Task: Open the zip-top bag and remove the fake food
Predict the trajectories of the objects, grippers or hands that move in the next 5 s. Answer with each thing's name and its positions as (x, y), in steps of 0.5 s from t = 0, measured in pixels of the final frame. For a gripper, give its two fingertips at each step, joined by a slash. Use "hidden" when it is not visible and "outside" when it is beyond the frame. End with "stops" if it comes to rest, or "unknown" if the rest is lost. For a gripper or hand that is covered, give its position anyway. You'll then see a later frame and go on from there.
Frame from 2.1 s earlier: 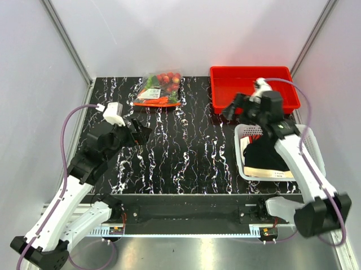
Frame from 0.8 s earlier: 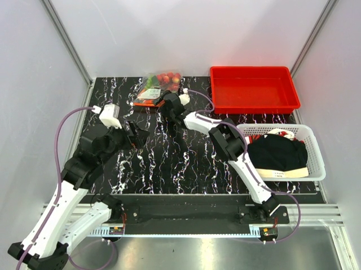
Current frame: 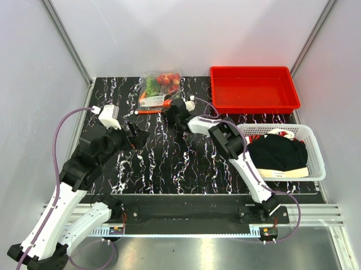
clear zip-top bag with orange seal: (160, 92) (171, 101) (175, 105) (175, 110) (175, 110) (173, 112) (167, 118) (167, 119) (167, 119) (169, 122) (173, 127)
orange toy carrot: (159, 103) (178, 111) (180, 109) (179, 109) (180, 108) (175, 109) (167, 118) (167, 119) (168, 120) (167, 120) (166, 123)
robot's left gripper: (130, 132)/(149, 132) (143, 134)/(158, 135) (158, 125)/(172, 129) (170, 118)/(180, 122) (177, 119)/(178, 119) (170, 113)/(170, 113) (164, 112)/(164, 112) (165, 115)/(165, 115) (166, 116)/(166, 116) (157, 116)/(165, 108) (167, 111)/(178, 118)
robot's right gripper: (164, 110)/(164, 110) (183, 115)/(183, 115) (182, 111)/(182, 111) (182, 109)/(182, 109) (182, 108)/(182, 108) (184, 106)/(195, 107) (174, 133)/(186, 126) (177, 132)/(187, 120) (175, 129)/(178, 126) (177, 130)/(177, 130) (184, 122)/(184, 122)

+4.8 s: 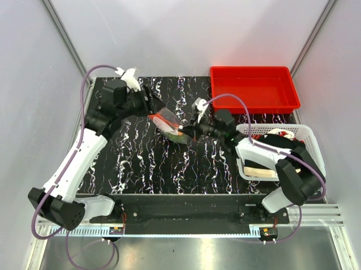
robot's left gripper: (154, 106)/(165, 104) (175, 114)/(183, 124) (175, 119)/(180, 127) (178, 127)/(178, 127) (178, 125)/(178, 125) (177, 118)/(180, 122) (182, 121)/(185, 126) (183, 123)/(185, 127) (182, 121)/(184, 125) (181, 120)/(183, 124) (181, 122)/(182, 123)

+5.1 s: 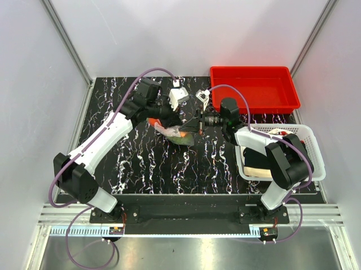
clear zip-top bag with orange seal: (174, 131) (174, 132) (177, 133) (177, 130) (151, 129) (156, 127) (157, 133) (158, 138) (164, 138) (166, 141) (162, 149)
orange toy carrot: (163, 126) (163, 126) (166, 127) (167, 127) (147, 127) (150, 128) (154, 132) (156, 137) (159, 138) (160, 142) (155, 154)
robot's left gripper: (181, 122)/(182, 123) (181, 123)/(181, 124) (176, 123)/(177, 124) (168, 120)/(169, 120) (132, 114)/(133, 114) (146, 114)/(147, 114) (152, 122)/(153, 122) (156, 126)/(157, 126) (147, 124)/(148, 124) (130, 121)/(141, 122) (124, 150)/(139, 141)
robot's right gripper: (179, 129)/(179, 129) (179, 128)/(179, 128) (182, 127)/(182, 127) (190, 122)/(190, 122) (198, 126)/(198, 126) (184, 129)/(190, 123) (173, 127)/(181, 118) (167, 134)/(171, 122) (172, 131)/(172, 131) (176, 141)/(176, 141) (165, 154)/(165, 154)

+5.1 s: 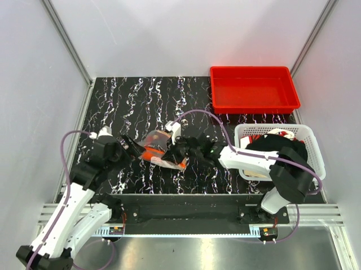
clear zip-top bag with orange seal: (161, 150) (162, 151) (166, 150) (167, 152) (168, 154) (168, 157) (161, 163) (153, 165) (155, 160) (156, 158) (155, 156)
orange toy carrot: (155, 156) (155, 155) (159, 149) (160, 146) (160, 148) (159, 155) (151, 163) (141, 167) (142, 166) (144, 161) (145, 154)
robot's left gripper: (130, 160)/(144, 149) (148, 151)/(152, 146) (155, 143)/(155, 143) (158, 142)/(158, 142) (157, 143)/(157, 143) (154, 142)/(162, 141) (158, 142)/(158, 142) (121, 157)/(137, 146) (115, 172)/(131, 159) (127, 170)/(141, 159) (141, 157)/(141, 157)
robot's right gripper: (163, 157)/(163, 157) (158, 160)/(158, 160) (156, 157)/(162, 150) (155, 152)/(156, 151) (156, 152)/(156, 152) (160, 150)/(160, 150) (158, 165)/(162, 161) (161, 168)/(169, 160) (156, 156)/(161, 155) (168, 150)/(173, 150) (162, 161)/(172, 154)

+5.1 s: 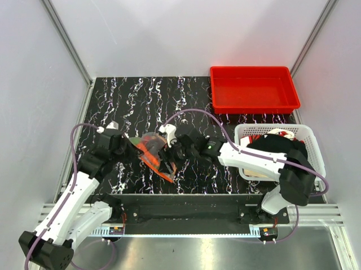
clear zip-top bag with orange seal: (155, 156) (155, 156) (155, 156) (155, 156) (155, 156) (155, 155) (153, 153) (151, 149) (154, 149) (157, 145) (159, 141)
orange toy carrot: (146, 152) (146, 151) (146, 151) (146, 152) (146, 153) (146, 154) (144, 154) (139, 146) (142, 145) (148, 141) (153, 136)
robot's left gripper: (142, 152)/(142, 152) (143, 151)/(143, 151) (142, 152)/(142, 152) (142, 153)/(142, 153) (141, 153)/(141, 153) (142, 153)/(142, 153) (134, 149)/(146, 146) (149, 159)/(152, 158) (149, 159)/(153, 157) (147, 145)/(147, 145) (149, 139)/(149, 139)
robot's right gripper: (160, 170)/(169, 160) (168, 174)/(175, 164) (162, 172)/(168, 163) (160, 178)/(166, 168) (161, 177)/(166, 168) (163, 172)/(163, 172) (163, 161)/(163, 161) (155, 162)/(155, 162) (154, 161)/(154, 161) (171, 144)/(171, 144) (181, 145)/(181, 145)

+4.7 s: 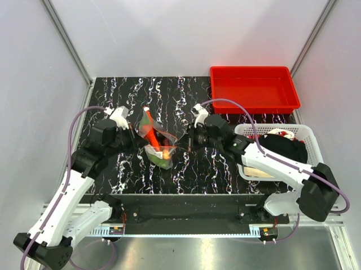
clear zip-top bag with orange seal: (157, 141) (161, 141) (164, 142) (166, 142) (166, 143) (169, 144) (171, 145) (170, 144) (171, 143) stops
orange toy carrot: (151, 136) (156, 136) (158, 136) (163, 138) (162, 140) (165, 141) (168, 142) (168, 140) (170, 137) (176, 124) (206, 72)
robot's left gripper: (146, 141)/(146, 141) (153, 140)/(153, 140) (159, 143)/(159, 143) (157, 147)/(157, 147) (154, 147)/(154, 147) (161, 143)/(161, 143) (163, 142)/(163, 142) (165, 143)/(165, 143) (161, 140)/(161, 140) stops
robot's right gripper: (177, 144)/(177, 144) (181, 148)/(184, 147) (164, 141)/(172, 137) (177, 126)/(177, 126) (179, 128)/(185, 126) (177, 132)/(187, 128) (166, 140)/(174, 138) (162, 138)/(172, 138) (168, 138)/(171, 137) (169, 124)/(173, 123) (205, 67)/(209, 68)

